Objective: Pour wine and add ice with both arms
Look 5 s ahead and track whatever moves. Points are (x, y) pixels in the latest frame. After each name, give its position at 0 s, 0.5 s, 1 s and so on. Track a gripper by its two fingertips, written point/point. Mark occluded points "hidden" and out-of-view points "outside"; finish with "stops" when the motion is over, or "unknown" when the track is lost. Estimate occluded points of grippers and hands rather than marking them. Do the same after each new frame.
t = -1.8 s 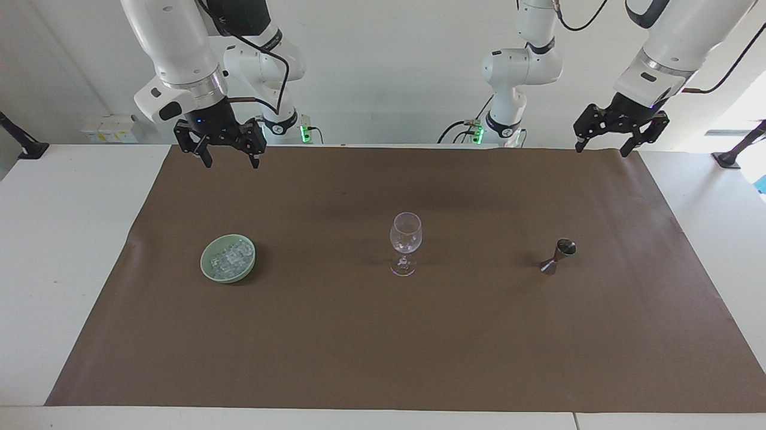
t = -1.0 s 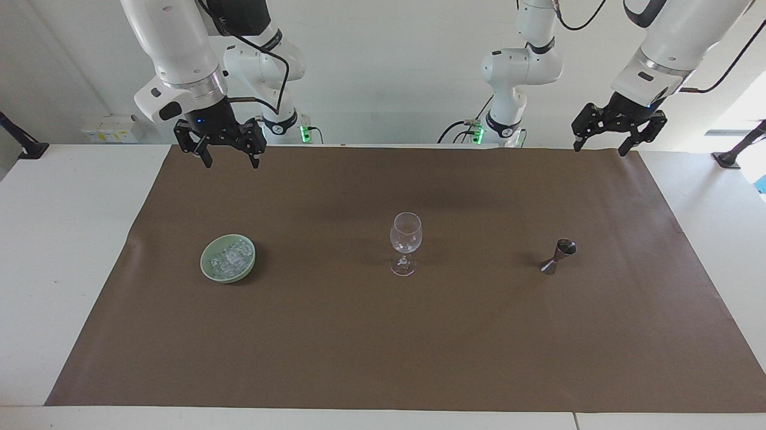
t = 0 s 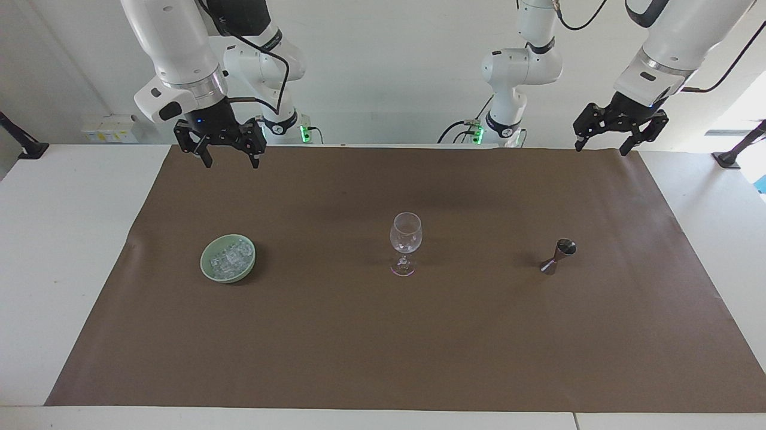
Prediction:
robot's left gripper: (580, 148)/(621, 151) (579, 149)/(619, 151) (583, 155)/(618, 152) (599, 162)/(624, 151) (600, 175)/(612, 157) (602, 197)/(599, 172) (598, 213)/(583, 187) (605, 228)/(583, 201) (596, 240)/(572, 214) (589, 250)/(561, 227) (577, 260)/(549, 239)

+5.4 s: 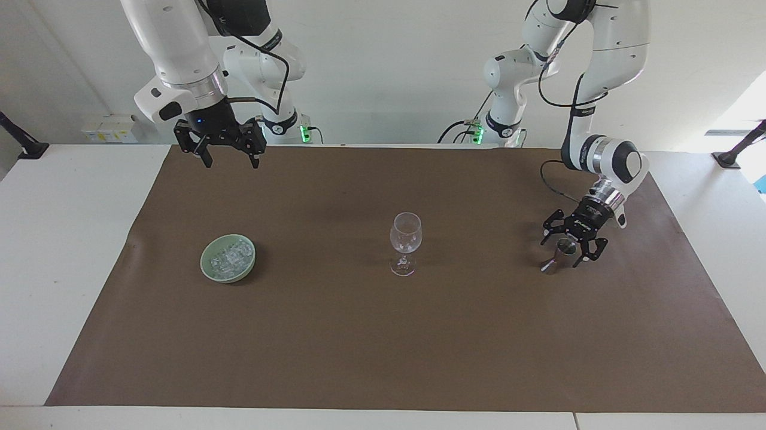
metal jigger: (558, 256) (558, 256) (558, 256) (558, 256) (558, 256) (559, 256) (560, 257) (559, 260) (549, 260) (531, 255) (508, 248)
robot's left gripper: (573, 267)/(543, 247) (572, 269)/(541, 250) (566, 269)/(544, 255) (566, 269)/(547, 257) (563, 268)/(549, 259) (560, 266)/(552, 262) (561, 267)/(554, 263) (562, 271)/(555, 266) (550, 273)/(543, 268) (528, 266)/(520, 261) (500, 257)/(492, 252)

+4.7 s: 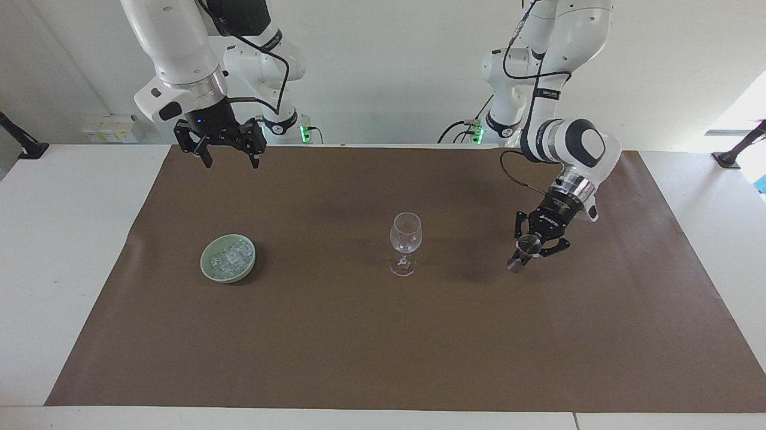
metal jigger: (523, 253) (498, 244) (460, 228) (445, 222) (442, 220) (436, 220) (436, 225) (436, 227) (437, 227) (431, 224) (431, 223)
robot's left gripper: (519, 263)/(511, 258) (490, 254)/(482, 249) (464, 242)/(456, 237) (446, 234)/(439, 230) (445, 233)/(438, 229) (439, 234)/(432, 230) (440, 239)/(433, 235) (440, 239)/(434, 236) (439, 238)/(434, 235) stops

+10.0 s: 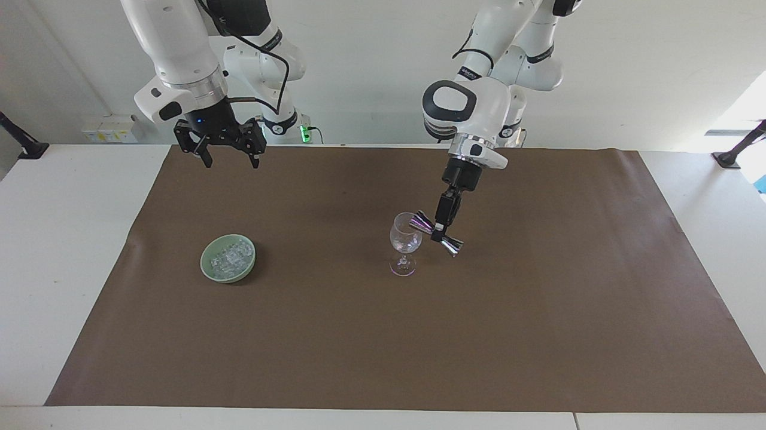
metal jigger: (436, 234) (436, 232) (434, 232) (434, 232) (433, 232) (432, 234) (440, 237) (456, 241) (470, 242) (501, 239) (523, 233)
robot's left gripper: (436, 242)/(438, 243) (436, 241)/(437, 241) (436, 241)/(437, 241) (435, 240)/(437, 241) (434, 240)/(437, 241) (433, 242)/(435, 243) (437, 246)/(436, 246) (459, 251)/(455, 249) (483, 255)/(476, 252) (509, 254)/(501, 250) (529, 247)/(520, 242)

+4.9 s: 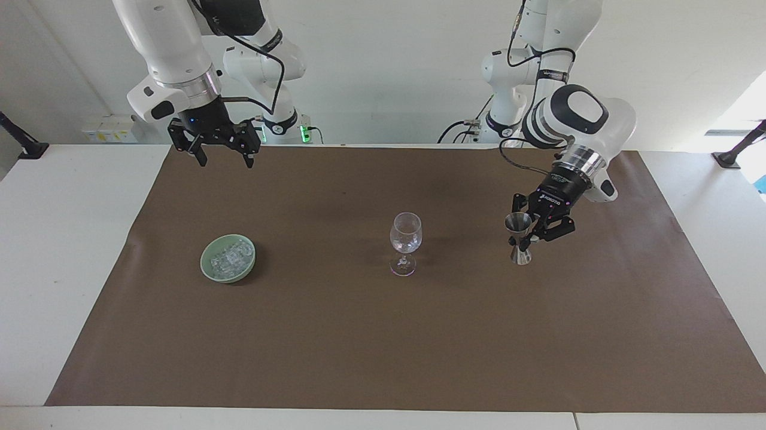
metal jigger: (519, 235) (536, 223) (549, 214) (559, 219) (569, 233) (567, 243) (564, 248) (561, 252) stops
robot's left gripper: (527, 248)/(518, 243) (535, 239)/(528, 233) (549, 224)/(543, 217) (560, 235)/(554, 228) (568, 249)/(562, 243) (565, 256)/(559, 250) (562, 261)/(556, 255) (559, 262)/(553, 257) (559, 263)/(552, 257) (565, 267)/(549, 252) (579, 267)/(554, 242)
robot's right gripper: (205, 163)/(249, 165) (205, 163)/(248, 165) (203, 163)/(246, 165) (196, 179)/(239, 181) (198, 216)/(237, 219) (211, 236)/(246, 238) (208, 251)/(242, 253) (212, 258)/(243, 259) (219, 257)/(244, 258) (228, 258)/(237, 258) (228, 258)/(237, 258)

